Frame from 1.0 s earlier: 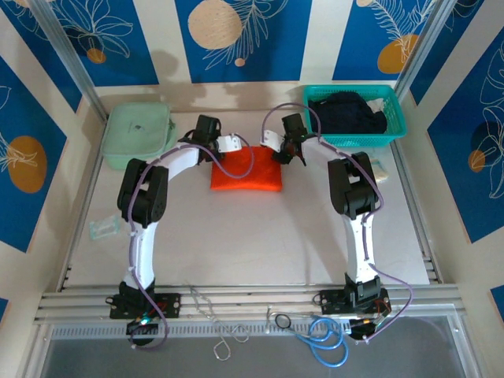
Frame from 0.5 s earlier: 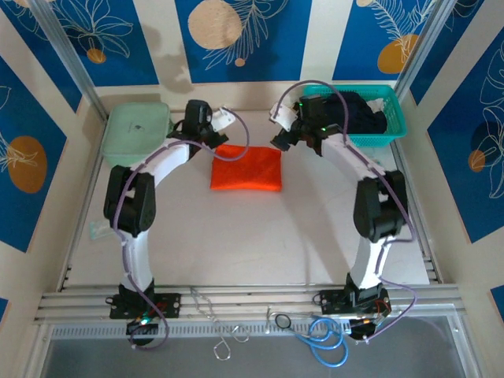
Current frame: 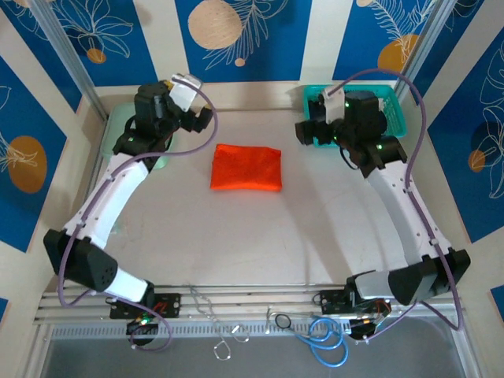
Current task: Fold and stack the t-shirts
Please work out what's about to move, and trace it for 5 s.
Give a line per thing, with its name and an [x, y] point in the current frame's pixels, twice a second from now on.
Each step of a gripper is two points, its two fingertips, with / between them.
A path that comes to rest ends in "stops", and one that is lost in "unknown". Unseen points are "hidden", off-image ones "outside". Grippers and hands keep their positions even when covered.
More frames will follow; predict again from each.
folded red t-shirt: [247, 168] [247, 168] [247, 168] [247, 164] [249, 144] [248, 136] stops
robot's left gripper: [178, 87]/[207, 105] [191, 167]/[212, 171] [200, 170]/[219, 172] [215, 174]/[223, 174] [223, 150]/[224, 150] [221, 142]/[222, 142] [213, 141]/[226, 142] [200, 105]/[225, 107] [169, 87]/[201, 92] [136, 137]/[171, 141] [133, 189]/[163, 188]
robot's right gripper: [301, 125]/[330, 115] [286, 176]/[306, 178] [274, 173]/[290, 176] [272, 173]/[277, 174] [272, 150]/[272, 150] [277, 140]/[277, 140] [272, 136]/[281, 140] [272, 110]/[292, 118] [263, 107]/[288, 108] [287, 167]/[314, 154] [317, 192]/[344, 190]

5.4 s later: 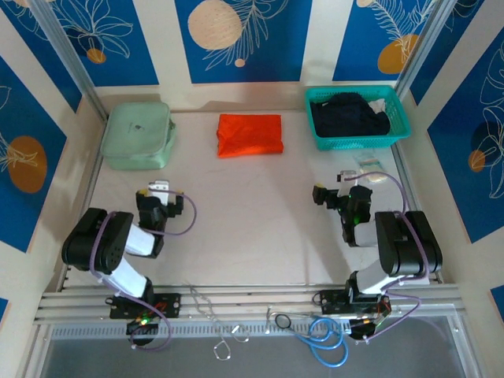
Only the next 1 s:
robot's left gripper: [147, 191]/[175, 191] [148, 177]/[175, 178] [149, 177]/[176, 179]
robot's right gripper: [320, 185]/[345, 184] [319, 173]/[344, 172] [319, 174]/[343, 172]

